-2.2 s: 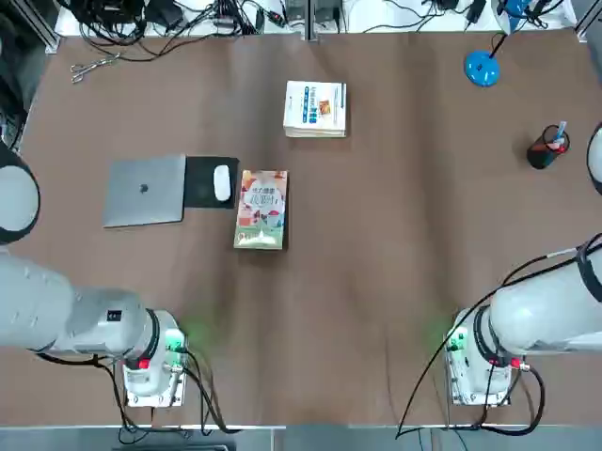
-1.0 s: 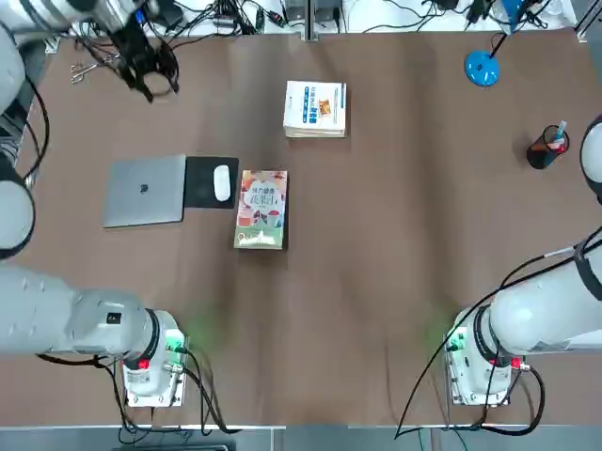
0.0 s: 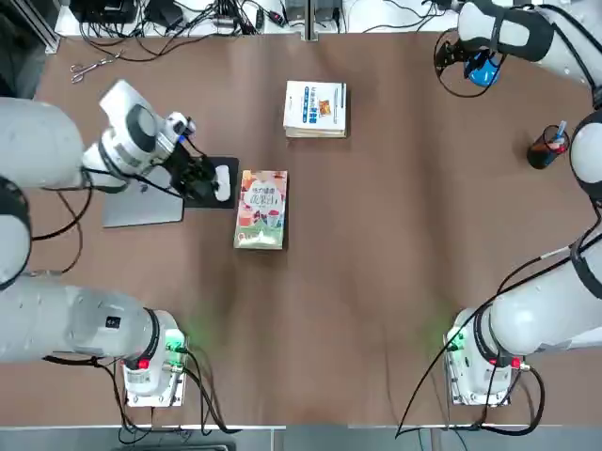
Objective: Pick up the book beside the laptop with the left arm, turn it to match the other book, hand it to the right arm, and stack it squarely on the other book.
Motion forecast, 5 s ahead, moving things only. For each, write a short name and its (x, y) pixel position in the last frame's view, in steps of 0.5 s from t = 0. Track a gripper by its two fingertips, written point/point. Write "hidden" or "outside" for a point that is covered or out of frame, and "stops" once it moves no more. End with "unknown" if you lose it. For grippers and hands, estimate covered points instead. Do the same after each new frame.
colorful paperback book: (262, 210) (262, 210) (262, 210) (262, 210) (264, 208) (268, 205) (272, 203) (272, 180) (267, 152) (257, 111) (257, 74)
left gripper: (203, 202)/(218, 188) (219, 215)/(233, 202) (233, 227)/(247, 215) (235, 231)/(247, 221) (240, 229)/(249, 220) (246, 225)/(251, 219) (252, 222)/(254, 217) (252, 194)/(254, 189) (247, 159)/(249, 154) (235, 111)/(237, 106) (233, 70)/(236, 65)
right gripper: (438, 78)/(466, 78) (436, 80)/(464, 80) (435, 82)/(462, 82) (435, 82)/(462, 82) (428, 81)/(455, 83) (421, 81)/(447, 85) (413, 80)/(439, 87) (412, 80)/(439, 88) (412, 81)/(438, 88) (405, 77)/(430, 89) (391, 67)/(413, 89)

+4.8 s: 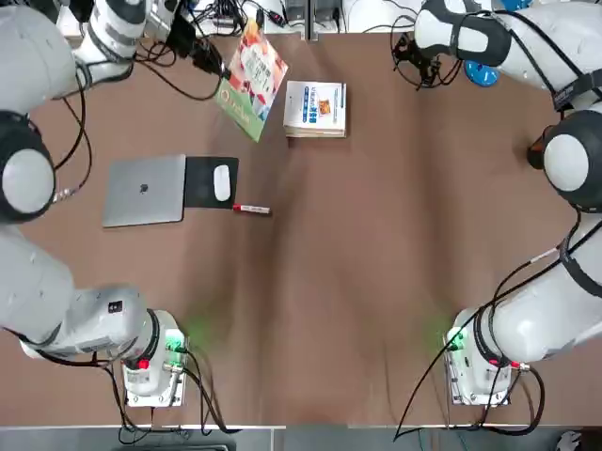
colorful paperback book: (252, 81) (265, 64) (293, 69) (306, 81) (306, 95) (308, 96) (310, 97) (311, 101) (312, 106) (313, 112) (313, 117)
left gripper: (228, 78)/(230, 73) (242, 57)/(245, 54) (271, 65)/(274, 61) (284, 78)/(287, 74) (284, 91)/(288, 87) (286, 92)/(290, 88) (288, 93)/(292, 89) (290, 95)/(293, 91) (291, 97)/(294, 94) stops
right gripper: (394, 70)/(418, 90) (386, 63)/(405, 88) (386, 63)/(406, 88) (387, 63)/(407, 88) (389, 63)/(406, 88) (390, 67)/(404, 86) (391, 70)/(402, 84) (393, 72)/(401, 81) (396, 74)/(400, 77) (394, 68)/(397, 71) (392, 62)/(395, 65)

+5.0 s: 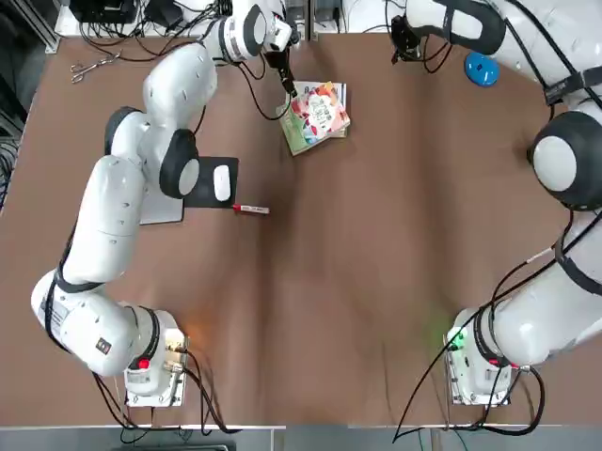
left gripper: (291, 98)/(296, 96) (269, 69)/(277, 64) (246, 39)/(257, 33) outside outside outside outside outside outside outside outside
right gripper: (392, 62)/(395, 65) (354, 72)/(357, 76) (316, 83)/(320, 86) (297, 95)/(302, 99) (289, 106)/(294, 109) (289, 114)/(293, 117) (290, 111)/(294, 115) (294, 103)/(299, 107) (295, 99)/(300, 102) (296, 94)/(301, 98) (294, 87)/(299, 91)

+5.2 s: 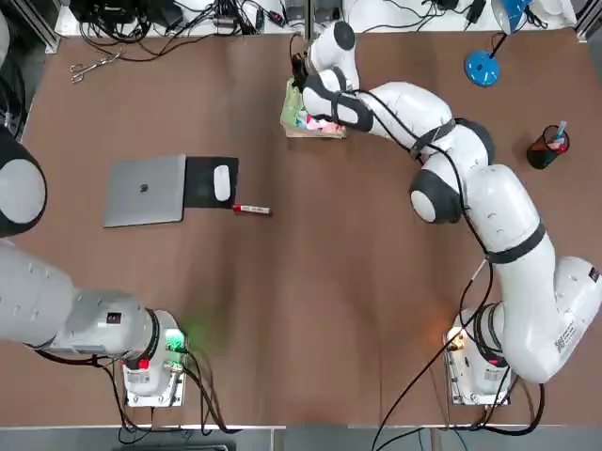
right gripper: (293, 85)/(298, 88) (292, 75)/(296, 79) (313, 72)/(318, 76) (325, 84)/(329, 86) (334, 94)/(339, 97) (336, 96)/(341, 99) (337, 96)/(341, 99) (336, 95)/(340, 98) stops

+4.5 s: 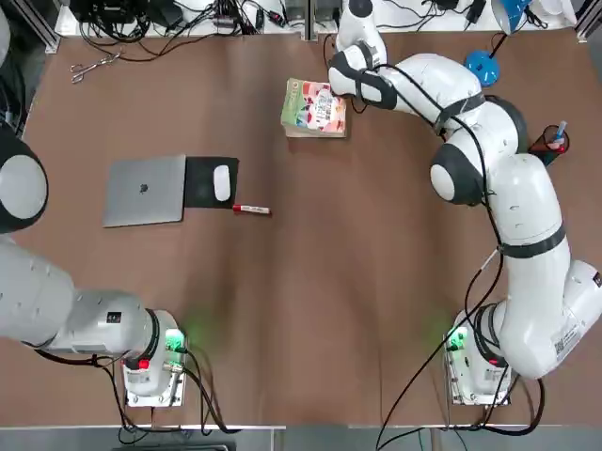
right gripper: (334, 94)/(339, 97) (332, 92)/(337, 95) (331, 91)/(335, 93) (330, 89)/(334, 92) (328, 87)/(334, 90) (323, 77)/(332, 82) (327, 50)/(338, 66) (358, 13)/(379, 36) outside outside outside

